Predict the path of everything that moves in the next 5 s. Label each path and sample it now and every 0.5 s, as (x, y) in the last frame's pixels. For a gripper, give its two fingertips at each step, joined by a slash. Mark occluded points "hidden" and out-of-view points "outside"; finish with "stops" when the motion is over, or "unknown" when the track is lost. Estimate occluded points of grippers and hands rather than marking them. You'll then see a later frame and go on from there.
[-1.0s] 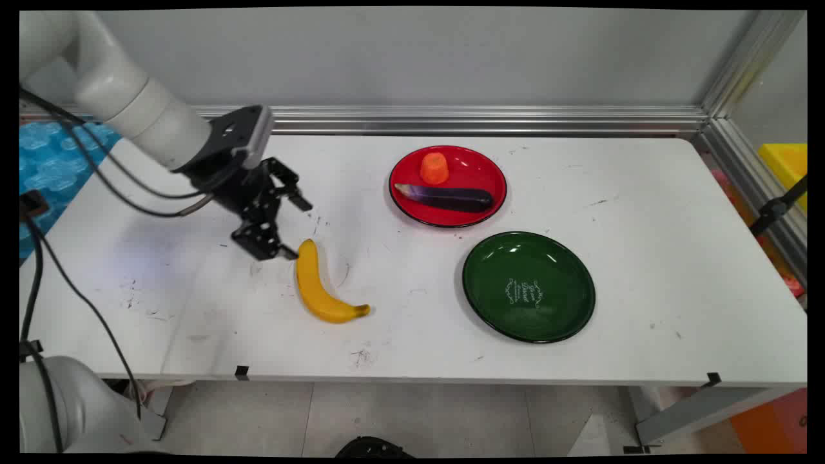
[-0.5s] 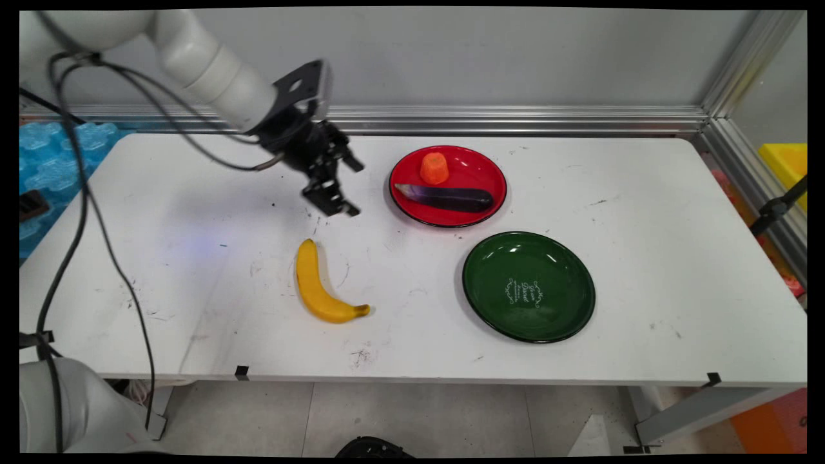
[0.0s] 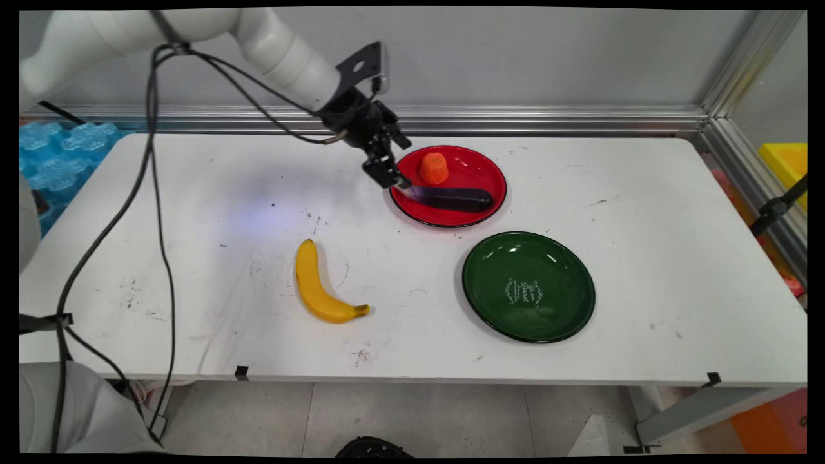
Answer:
purple eggplant: (447, 198) (447, 198) (447, 198) (447, 199) (446, 200) (451, 194) (449, 192) (446, 191) (419, 210) (398, 236) (393, 255)
black robot gripper: (409, 187)/(409, 146) (427, 193)/(432, 155) (434, 201)/(443, 167) (440, 204)/(448, 177) (446, 204)/(453, 186) (453, 198)/(460, 185) (451, 196)/(458, 181) (447, 196)/(455, 180) (416, 217)/(427, 200) (393, 244)/(405, 226) (385, 263)/(401, 245)

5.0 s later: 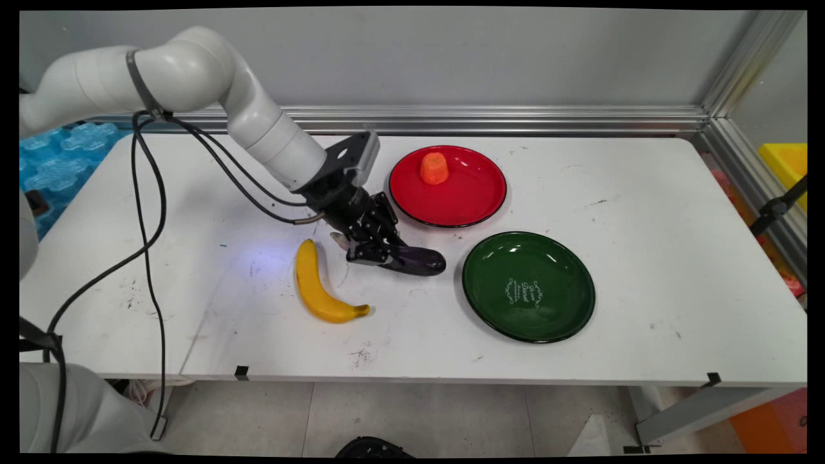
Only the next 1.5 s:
purple eggplant: (393, 255) (394, 266) (394, 272) (394, 275)
black robot gripper: (385, 263)/(401, 245) (387, 273)/(402, 255) (389, 283)/(405, 256) (391, 293)/(409, 250)

